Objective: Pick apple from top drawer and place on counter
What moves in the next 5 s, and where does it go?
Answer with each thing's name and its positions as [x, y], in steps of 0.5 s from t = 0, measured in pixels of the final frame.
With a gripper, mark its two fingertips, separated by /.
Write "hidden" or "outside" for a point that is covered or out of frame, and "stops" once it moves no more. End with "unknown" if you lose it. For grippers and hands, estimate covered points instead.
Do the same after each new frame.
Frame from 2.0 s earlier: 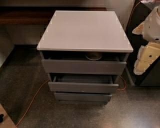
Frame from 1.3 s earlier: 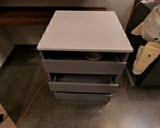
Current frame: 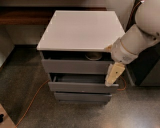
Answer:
gray top drawer: [84, 63] [84, 63] [84, 63] [84, 63] [84, 63] [84, 63] [84, 63] [84, 63] [84, 63] [84, 64] [84, 66]
robot gripper: [108, 85]/[105, 49] [99, 90]/[95, 57] [92, 91]/[88, 59] [86, 85]/[84, 57] [84, 87]/[81, 58] [79, 86]/[76, 58] [74, 85]/[70, 59] [71, 84]/[68, 59] [69, 81]/[66, 57] [67, 78]/[65, 60] [66, 76]/[64, 64]

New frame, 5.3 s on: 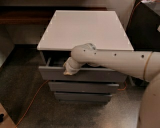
gray top drawer: [84, 67] [84, 69] [84, 71] [84, 73] [84, 75] [84, 77] [84, 79] [84, 81] stops
red apple: [74, 54] [72, 57] [72, 60] [71, 62] [71, 64] [71, 67] [70, 69] [70, 72] stops
white bowl: [94, 59] [95, 63] [95, 66] [95, 69] [95, 72] [95, 74] [96, 77] [96, 80] [96, 82] stops
robot gripper: [64, 74]/[64, 66] [64, 77]/[64, 71] [64, 81]/[63, 75] [62, 84]/[62, 78] [61, 88]/[61, 81] [61, 91]/[60, 84] [61, 94]/[61, 88] [62, 98]/[61, 93] [64, 94]/[64, 90] [66, 93]/[67, 75] [66, 91]/[69, 69]

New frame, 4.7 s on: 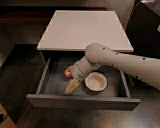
red apple: [70, 73] [70, 73] [70, 73] [70, 73] [70, 73] [70, 72] [72, 68] [71, 61] [71, 55] [71, 46] [71, 41]
robot gripper: [66, 93]/[68, 70] [66, 91]/[70, 69] [65, 88]/[71, 68] [64, 85]/[72, 68] [64, 83]/[72, 69] [66, 78]/[71, 69] [68, 75]/[73, 65] [69, 69]/[73, 58] [69, 63]/[73, 51] [69, 55]/[73, 43] [70, 49]/[72, 38]

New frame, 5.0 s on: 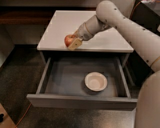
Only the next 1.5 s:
red apple: [71, 41] [68, 38] [65, 35] [64, 36]
robot gripper: [70, 49]/[72, 38] [67, 45]/[70, 35] [64, 43]/[67, 32] [64, 43]/[66, 32]

